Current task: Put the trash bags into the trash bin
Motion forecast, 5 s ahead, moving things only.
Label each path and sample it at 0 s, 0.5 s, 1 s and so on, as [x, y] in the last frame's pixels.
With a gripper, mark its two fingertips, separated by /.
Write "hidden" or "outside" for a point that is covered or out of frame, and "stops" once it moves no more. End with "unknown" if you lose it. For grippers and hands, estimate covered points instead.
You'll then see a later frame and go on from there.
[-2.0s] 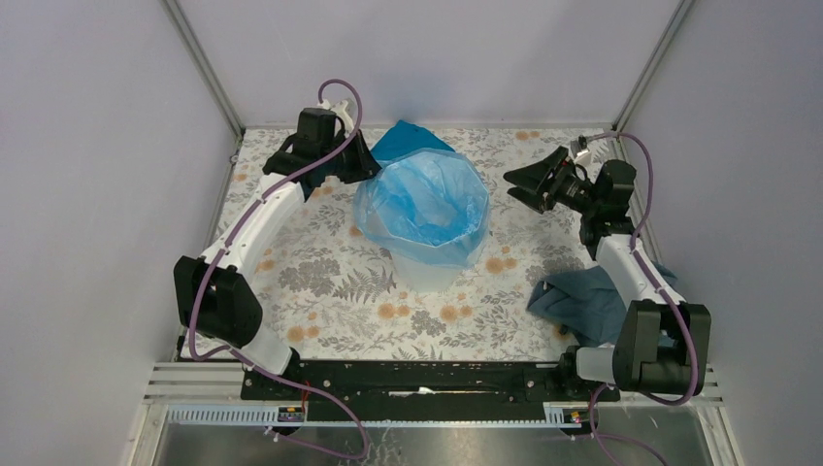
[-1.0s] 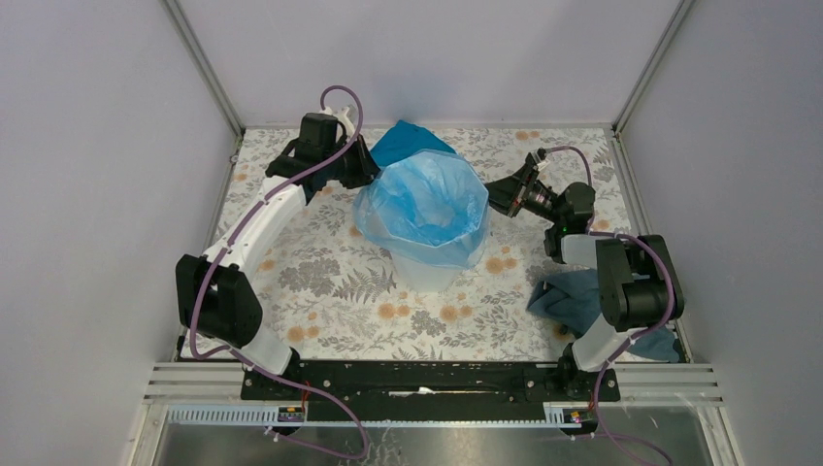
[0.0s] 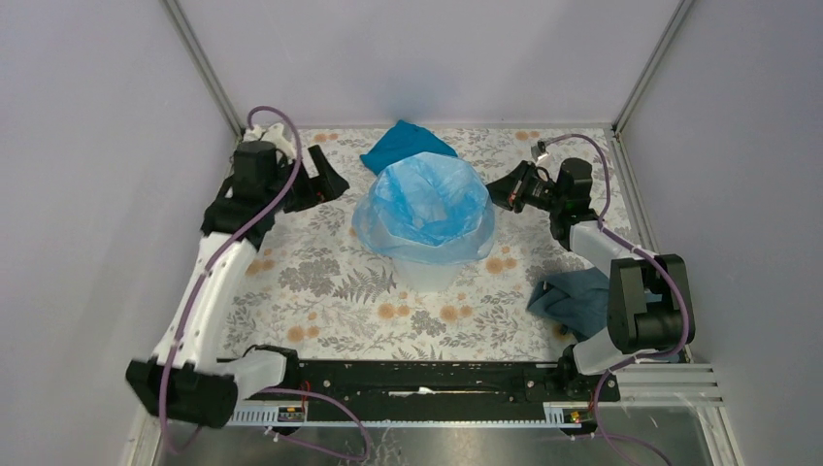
translucent light blue trash bag: [424, 210] [425, 211] [425, 215] [431, 220] [431, 224] [431, 227] [431, 227] [428, 232] [427, 233] [427, 232] [426, 226]
robot's left gripper: [316, 194]/[347, 183] [347, 243]/[364, 228] [372, 243]/[372, 243] [383, 268]/[383, 268] [392, 270]/[392, 270] [384, 269]/[384, 269] [382, 269]/[382, 269] stops
robot's right gripper: [476, 190]/[476, 190] [476, 193]/[476, 193] [476, 193]/[476, 193] [478, 199]/[478, 199] [477, 214]/[477, 214] [484, 230]/[496, 235] [458, 161]/[494, 155] [416, 251]/[446, 232] [406, 227]/[442, 208] [400, 228]/[434, 212] [403, 243]/[435, 229]

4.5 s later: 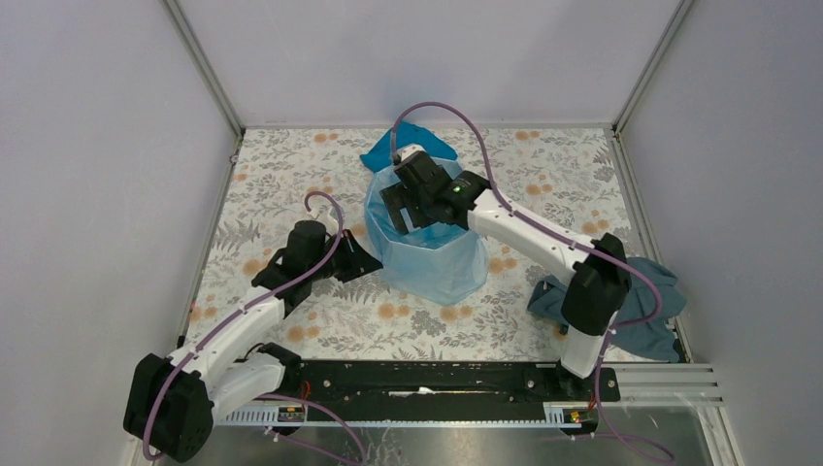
robot's left gripper: [380, 264]/[381, 264] [377, 265]/[383, 262] [377, 266]/[383, 263] [379, 266]/[386, 264] [378, 269]/[383, 266] [376, 268]/[381, 266] [365, 271]/[377, 267] [347, 263]/[369, 257] [341, 257]/[365, 251] [351, 260]/[372, 255] [360, 257]/[378, 252]
robot's right gripper: [401, 225]/[435, 209] [403, 244]/[435, 229] [401, 219]/[436, 205] [398, 215]/[430, 205] [395, 208]/[430, 202] [399, 202]/[437, 189] [418, 228]/[451, 210] [407, 252]/[437, 236] [406, 258]/[435, 243] [402, 241]/[434, 225] [397, 228]/[431, 212]

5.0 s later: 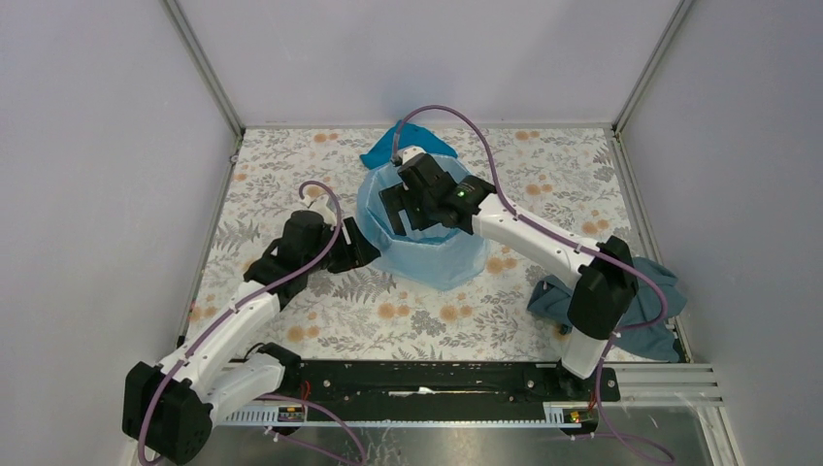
translucent light blue trash bag: [422, 221] [422, 221] [421, 220] [421, 220] [422, 220] [425, 220] [416, 219] [373, 212] [289, 181] [267, 167] [266, 165]
white faceted trash bin: [423, 219] [423, 219] [423, 218] [423, 218] [423, 218] [425, 218] [416, 216] [373, 209] [289, 180] [267, 167] [266, 165]
robot's left gripper: [360, 257]/[379, 252] [348, 262]/[371, 257] [327, 248]/[355, 241] [318, 238]/[351, 225] [330, 249]/[360, 232] [352, 249]/[379, 233] [309, 244]/[341, 227] [280, 209]/[315, 194] [275, 189]/[314, 184] [274, 190]/[314, 187] [261, 188]/[300, 185]
robot's right gripper: [396, 226]/[431, 211] [403, 210]/[439, 194] [440, 200]/[481, 184] [509, 219]/[555, 212] [508, 238]/[545, 242] [477, 235]/[508, 235] [461, 237]/[488, 241] [418, 243]/[441, 252] [320, 214]/[343, 221] [290, 204]/[315, 208] [330, 220]/[359, 216]

